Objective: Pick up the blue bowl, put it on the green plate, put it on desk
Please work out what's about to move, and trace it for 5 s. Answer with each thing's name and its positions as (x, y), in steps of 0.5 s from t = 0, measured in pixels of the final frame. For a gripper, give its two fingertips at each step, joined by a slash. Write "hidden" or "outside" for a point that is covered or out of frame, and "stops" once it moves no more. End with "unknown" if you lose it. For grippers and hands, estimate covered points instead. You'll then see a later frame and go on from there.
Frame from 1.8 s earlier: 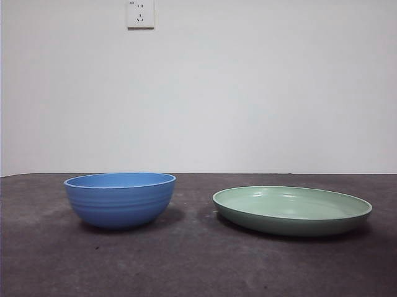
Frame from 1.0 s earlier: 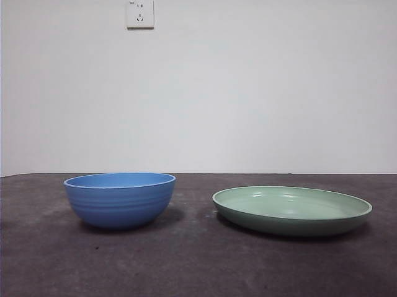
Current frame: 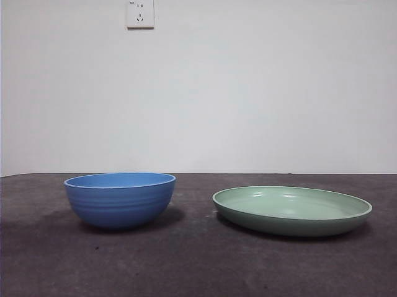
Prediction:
blue bowl: (120, 200) (120, 200) (120, 200) (120, 200) (120, 200) (120, 200) (120, 200) (123, 188) (187, 111) (262, 150) (281, 188)
left gripper: outside outside outside (4, 58)/(47, 9) (28, 83)/(74, 52) (54, 143)/(102, 130) (67, 187)/(100, 182) (77, 179)/(92, 177) (142, 102)/(149, 101) (214, 145)/(222, 142) (232, 181)/(239, 179)

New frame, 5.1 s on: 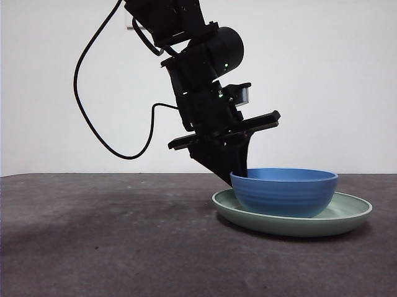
blue bowl: (285, 196) (285, 196) (285, 196) (285, 196) (285, 196) (285, 196) (285, 196) (285, 196) (285, 196) (284, 196) (279, 188)
left gripper: (236, 189)/(243, 186) (225, 123)/(246, 116) (166, 28)/(188, 21) (79, 32)/(99, 6) (62, 35)/(80, 4) stops
right gripper: outside outside outside outside outside outside (363, 116)/(396, 131) (342, 169)/(384, 179) (342, 199)/(373, 204) (346, 210)/(361, 211) (345, 192)/(353, 193)

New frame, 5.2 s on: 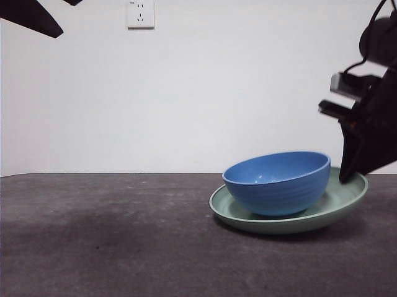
blue bowl: (277, 184) (255, 155) (202, 135) (166, 154) (161, 188) (160, 195) stops
green plate: (288, 200) (266, 172) (211, 152) (178, 171) (173, 205) (172, 210) stops
left gripper: (60, 35)/(78, 3) (60, 35)/(78, 3) (60, 35)/(78, 3) (59, 36)/(78, 3) (56, 38)/(75, 5) (51, 41)/(70, 9) (50, 42)/(69, 10) (50, 42)/(69, 10) (50, 42)/(69, 10) (50, 42)/(69, 10) (53, 36)/(65, 16)
right gripper: (342, 182)/(350, 183) (322, 160)/(330, 161) (272, 144)/(278, 145) (243, 164)/(249, 165) (239, 198)/(245, 199) (237, 199)/(249, 202) (238, 168)/(264, 180) (272, 83)/(299, 97) (332, 1)/(353, 26) (349, 0)/(367, 21) (354, 0)/(366, 18)

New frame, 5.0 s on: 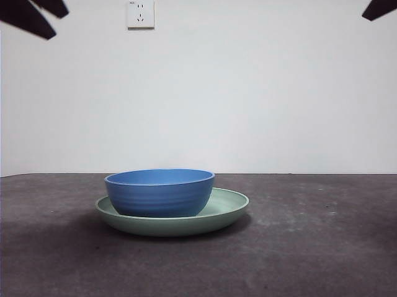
left gripper: (53, 37)/(65, 15) (56, 30)/(62, 23) outside outside outside outside outside outside outside outside outside
right gripper: (354, 0)/(366, 18) (358, 6)/(364, 13) (359, 7)/(363, 12) (359, 7)/(363, 12) (359, 7)/(363, 12) (359, 7)/(363, 12) (359, 7)/(363, 12) (359, 7)/(363, 12) (359, 7)/(363, 12) (359, 7)/(363, 12) outside

